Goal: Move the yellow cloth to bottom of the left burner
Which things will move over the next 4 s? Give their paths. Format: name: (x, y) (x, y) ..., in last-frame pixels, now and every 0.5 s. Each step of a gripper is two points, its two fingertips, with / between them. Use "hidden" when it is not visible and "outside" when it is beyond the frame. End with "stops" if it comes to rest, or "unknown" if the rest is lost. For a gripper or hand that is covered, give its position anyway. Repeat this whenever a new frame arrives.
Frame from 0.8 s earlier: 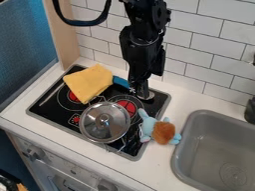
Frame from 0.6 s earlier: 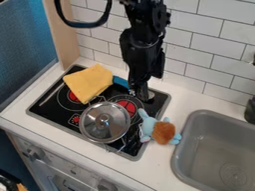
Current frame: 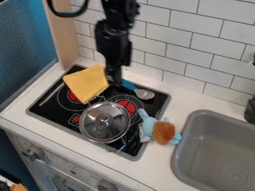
yellow cloth: (89, 83) (89, 83) (89, 83) (88, 83) (86, 84) (81, 86) (65, 94) (51, 103) (43, 110)
black robot gripper: (112, 85)/(119, 85) (91, 78)/(95, 75) (87, 85)/(90, 81) (86, 90)/(88, 85) (81, 95)/(84, 90) (76, 97)/(79, 92) (59, 107)/(61, 102) (45, 117)/(47, 112) (39, 122)/(41, 117)

